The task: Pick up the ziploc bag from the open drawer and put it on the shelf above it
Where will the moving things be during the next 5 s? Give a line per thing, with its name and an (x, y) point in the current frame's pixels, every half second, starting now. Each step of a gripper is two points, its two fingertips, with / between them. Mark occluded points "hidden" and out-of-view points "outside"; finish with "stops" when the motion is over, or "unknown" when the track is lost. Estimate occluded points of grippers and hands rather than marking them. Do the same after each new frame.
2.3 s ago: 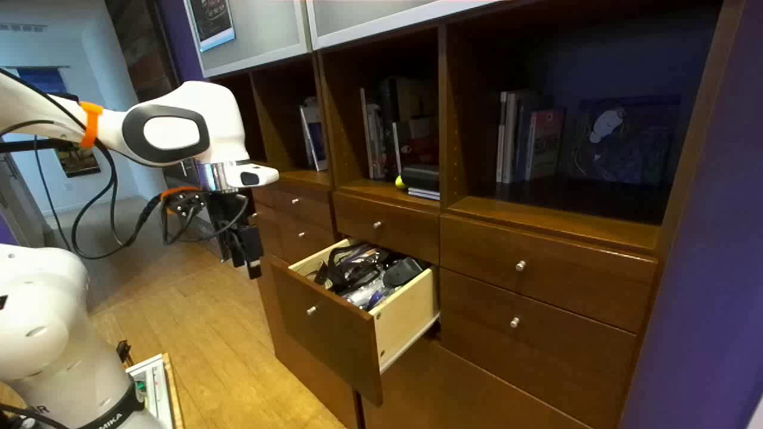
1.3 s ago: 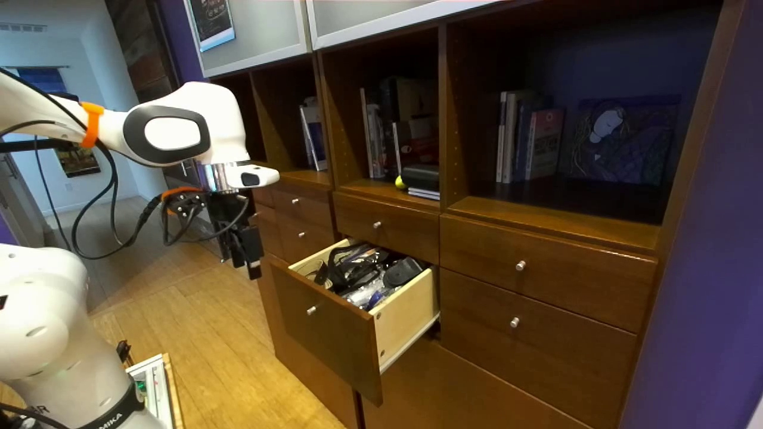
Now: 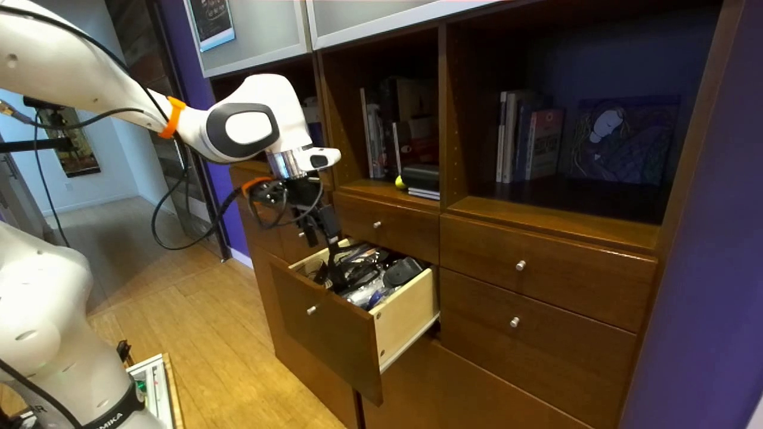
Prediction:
gripper: (334, 252)/(315, 245) (352, 259)/(331, 254) (358, 268)/(336, 263) (376, 279)/(352, 275) (389, 280)/(371, 278) (396, 286)/(379, 285) (394, 293)/(387, 293) (391, 292)/(391, 292) (376, 274)/(376, 274) (370, 262)/(370, 262) (367, 255)/(367, 255)

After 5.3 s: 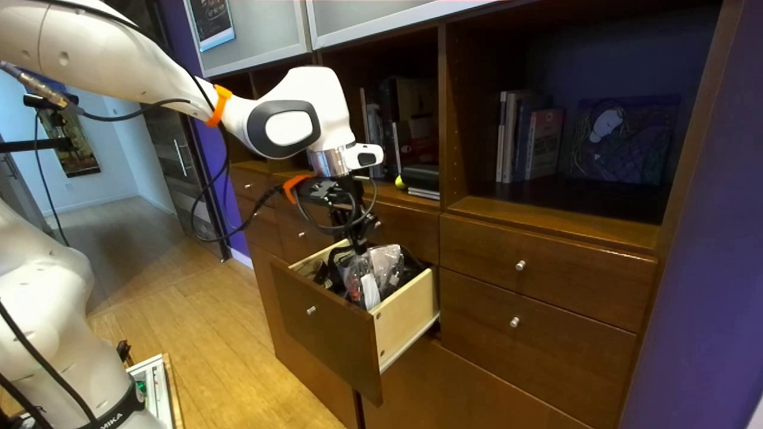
clear ziploc bag: (372, 275) (369, 262) (342, 244) (343, 230) (342, 216) (339, 194) (341, 189) (341, 188) (344, 171) (351, 154) (367, 147)
gripper: (362, 253)/(362, 253) (357, 233)/(356, 233) (350, 209)/(350, 209) (344, 194)/(343, 194) (342, 178)/(341, 178) (343, 157)/(342, 157) (344, 151)/(344, 152) (342, 152)/(342, 152) (338, 142)/(338, 142) (347, 118)/(347, 118) (360, 114)/(360, 114)

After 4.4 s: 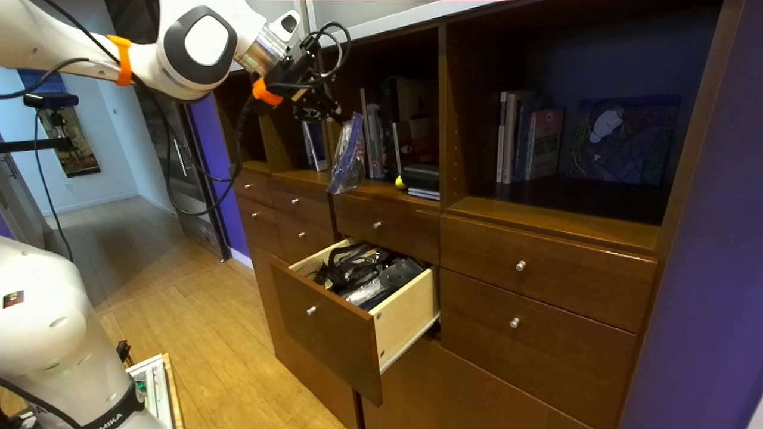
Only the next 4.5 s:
clear ziploc bag: (347, 156) (365, 147) (372, 148) (372, 155) (373, 162) (375, 168) (377, 174) stops
gripper: (345, 121)/(345, 122) (358, 113)/(357, 113) (366, 119)/(366, 120) (367, 130)/(367, 130) (371, 131)/(369, 133) (378, 115)/(366, 131) (379, 119)/(355, 143) (360, 127)/(330, 145) (329, 131)/(293, 143) (302, 134)/(267, 141)

